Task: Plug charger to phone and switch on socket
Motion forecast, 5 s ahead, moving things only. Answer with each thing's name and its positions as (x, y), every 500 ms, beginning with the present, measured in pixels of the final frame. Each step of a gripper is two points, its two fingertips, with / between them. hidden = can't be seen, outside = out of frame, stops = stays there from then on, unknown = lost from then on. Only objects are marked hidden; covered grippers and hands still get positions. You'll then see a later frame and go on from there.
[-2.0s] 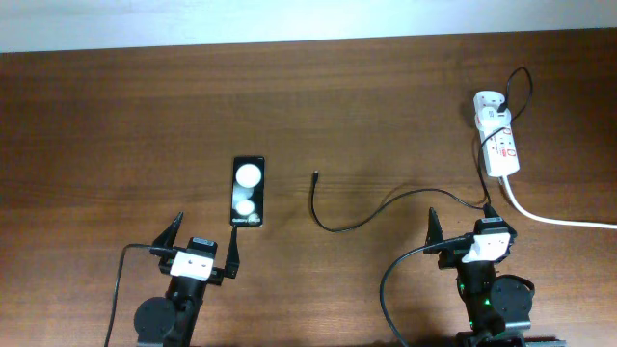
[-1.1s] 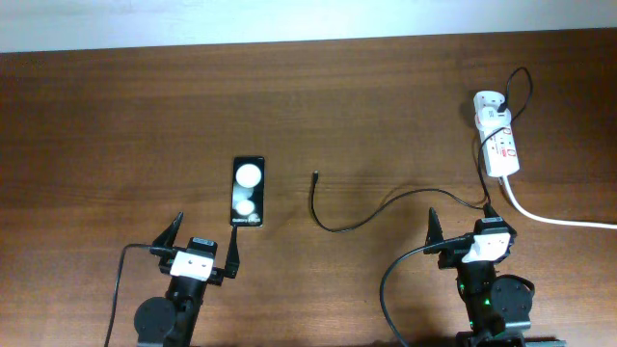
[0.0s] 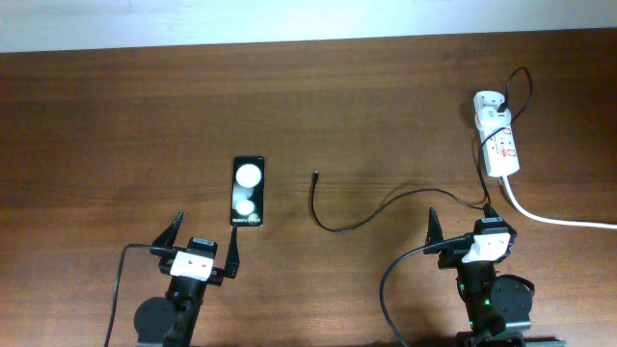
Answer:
black smartphone: (248, 191) (248, 191) (248, 191) (248, 191) (248, 191) (248, 191) (246, 193) (250, 182) (267, 171) (287, 160) (296, 160)
robot's left gripper: (182, 215)/(233, 227) (182, 211)/(234, 224) (172, 192)/(227, 204) (176, 111)/(229, 122) (218, 157)/(260, 156) (231, 184)/(267, 188) (233, 192)/(264, 194) (237, 183)/(268, 183) (244, 173)/(274, 172) (282, 161)/(297, 140) (289, 172)/(300, 141)
robot's right gripper: (433, 209)/(483, 205) (433, 209)/(484, 205) (444, 200)/(500, 195) (422, 169)/(473, 155) (399, 184)/(441, 171) (394, 183)/(434, 176) (396, 183)/(436, 175) (396, 183)/(436, 176) (392, 186)/(432, 181) stops

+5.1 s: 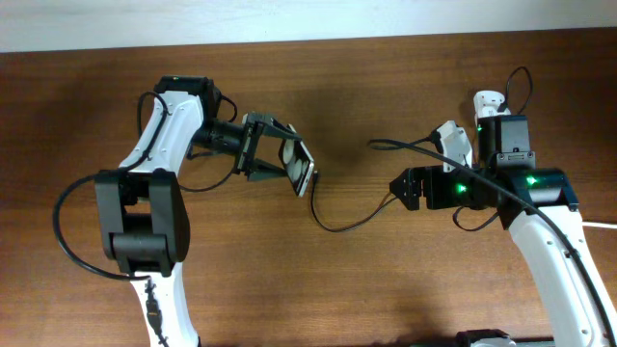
black smartphone: (296, 161) (300, 144) (300, 138) (299, 137) (299, 137) (299, 137) (299, 137) (299, 138) (295, 148) (287, 162) (281, 164)
robot's left gripper: (290, 171)/(300, 139) (298, 155)/(300, 117) (296, 154)/(298, 115) (296, 154)/(298, 116) (296, 154)/(298, 116) (296, 154)/(298, 116) (296, 154)/(298, 116) (296, 154)/(298, 116) (293, 163)/(299, 127) (278, 175)/(291, 143) (273, 177)/(286, 146)
robot's right gripper: (392, 187)/(431, 183) (392, 187)/(431, 182) (392, 187)/(432, 183) (441, 171)/(480, 188) (441, 171)/(480, 189) (441, 171)/(480, 189) (441, 171)/(480, 190) (441, 171)/(480, 190) (441, 172)/(480, 190) (403, 169)/(437, 183) (347, 151)/(382, 163)

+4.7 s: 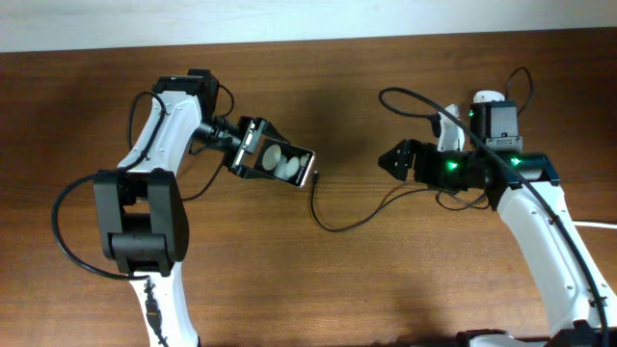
black smartphone: (284, 162) (280, 165) (280, 164) (280, 164) (292, 165) (385, 149) (415, 143) (408, 114) (371, 100) (363, 96) (363, 93)
robot's left gripper: (275, 176)/(288, 145) (271, 179)/(283, 148) (273, 178)/(284, 147) (273, 178)/(284, 147) (272, 183)/(288, 140) (273, 136)/(295, 109) (305, 118)/(315, 100) (297, 98)/(315, 74) (327, 94)/(338, 73) (352, 92)/(359, 80) (355, 87)/(360, 79)
robot's right gripper: (381, 162)/(414, 172) (315, 144)/(343, 156) (285, 164)/(297, 170) (289, 165)/(291, 165) (285, 160)/(286, 160) (392, 146)/(392, 146) (427, 163)/(427, 163) (411, 123)/(411, 123) (376, 107)/(376, 107) (370, 106)/(370, 107) (367, 106)/(367, 107)

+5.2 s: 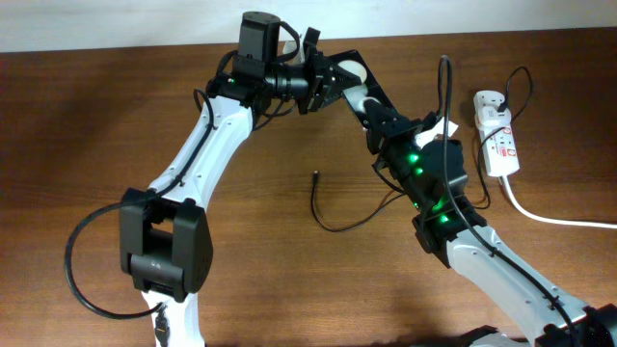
black smartphone: (362, 93) (355, 91) (263, 99) (201, 91) (205, 92) (208, 93) (212, 95) (233, 98) (271, 100) (294, 104) (301, 103)
robot's left gripper: (356, 84)/(359, 80) (354, 81)/(354, 80) (251, 95)/(252, 94) (200, 84)/(200, 83) (202, 85)/(202, 84) (206, 87)/(206, 86) (210, 87)/(210, 86) (226, 89)/(227, 88) (273, 90)/(273, 89) (309, 102)/(309, 101) (311, 95)/(311, 95)
robot's right gripper: (368, 105)/(367, 106) (368, 91)/(360, 125) (321, 157)/(344, 169) (338, 161)/(363, 164) (309, 185)/(319, 186) (308, 182)/(315, 182) (309, 189)/(309, 189) (311, 157)/(311, 157) (349, 169)/(349, 169) (334, 177)/(334, 177) (314, 175)/(315, 175)

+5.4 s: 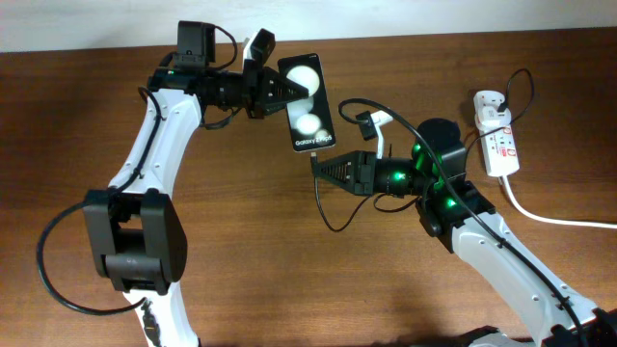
robot's right gripper: (315, 170)/(315, 170) (320, 169)/(320, 169) (320, 169)/(320, 169) (324, 168)/(325, 168) (324, 169)/(324, 169) (324, 169)/(324, 169) (324, 169)/(324, 169) (324, 169)/(324, 169) (325, 168)/(325, 168) (326, 166)/(326, 166) (326, 161)/(326, 161)

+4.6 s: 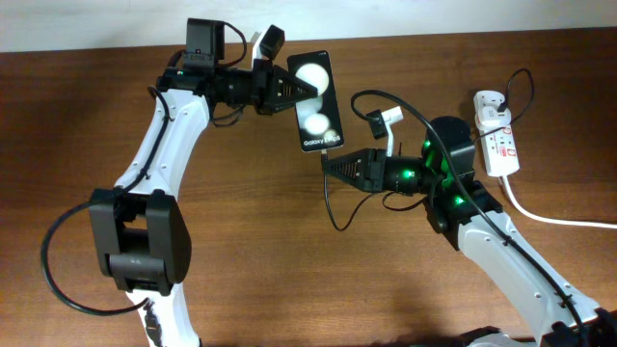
black smartphone: (315, 101) (314, 97) (316, 98) (318, 100) (314, 111) (302, 139) (293, 157) (290, 163) stops
black charger cable: (416, 179) (416, 177) (417, 178) (417, 178) (415, 180) (407, 184) (403, 186) stops
robot's left gripper: (316, 93)/(316, 92) (316, 90)/(316, 90) (316, 90)/(316, 90) (320, 92)/(320, 91) (319, 90)/(319, 90) (295, 124)/(296, 123) (296, 155)/(296, 155) (291, 157)/(300, 153) (273, 162)/(293, 156) (229, 111)/(259, 108) (199, 80)/(249, 77)
robot's right gripper: (326, 166)/(326, 166) (326, 160)/(326, 160) (325, 159)/(326, 159) (327, 155)/(329, 155) (323, 160)/(335, 159) (327, 168)/(348, 175) (331, 180)/(356, 189) (331, 182)/(356, 190) (331, 184)/(357, 192) (333, 193)/(359, 200) (353, 199)/(380, 202)

